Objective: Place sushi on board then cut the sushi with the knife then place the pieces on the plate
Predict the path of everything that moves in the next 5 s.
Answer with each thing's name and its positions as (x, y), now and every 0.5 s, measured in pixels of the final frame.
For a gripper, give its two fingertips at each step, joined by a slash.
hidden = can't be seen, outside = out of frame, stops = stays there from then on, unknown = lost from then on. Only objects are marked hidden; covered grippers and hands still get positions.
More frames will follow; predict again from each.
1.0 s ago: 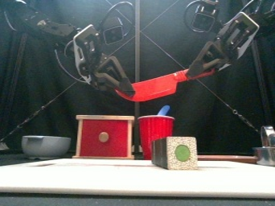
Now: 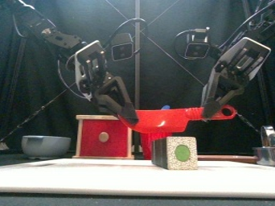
red plastic knife: (174, 120) (175, 127) (176, 133) (177, 144) (176, 146) (178, 137) (181, 125) (183, 124) (184, 132) (182, 143) (183, 140)
left gripper: (136, 123)/(131, 120) (136, 130)/(131, 127) (137, 137)/(132, 134) (137, 148)/(132, 144) (137, 149)/(133, 146) (139, 140)/(135, 137) (142, 129)/(137, 126) (143, 128)/(137, 125) (142, 136)/(137, 133) (139, 148)/(134, 144) (137, 146)/(132, 142)
right gripper: (205, 118)/(203, 119) (207, 126)/(205, 127) (209, 135)/(206, 134) (210, 145)/(207, 145) (205, 148)/(203, 147) (209, 138)/(207, 137) (215, 125)/(212, 125) (219, 124)/(216, 124) (220, 133)/(216, 133) (219, 142)/(216, 142) (225, 140)/(221, 139)

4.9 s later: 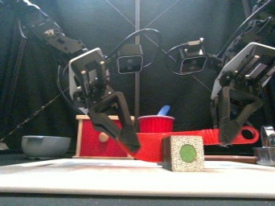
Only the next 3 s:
red plastic knife: (183, 145) (183, 118) (184, 114) (186, 122) (188, 132) (192, 146) (195, 139)
toy sushi piece with green centre: (185, 154) (186, 153) (186, 153) (186, 153) (185, 153) (189, 154) (194, 154)
left gripper: (137, 151)/(132, 146) (137, 123)/(132, 120) (137, 119)/(132, 116) (137, 127)/(132, 124) (137, 137)/(132, 133) (135, 150)/(130, 145) (135, 144)/(129, 140)
right gripper: (225, 144)/(221, 143) (224, 117)/(220, 118) (227, 112)/(223, 114) (230, 119)/(226, 121) (233, 130)/(228, 131) (244, 148)/(238, 147) (251, 140)/(245, 141)

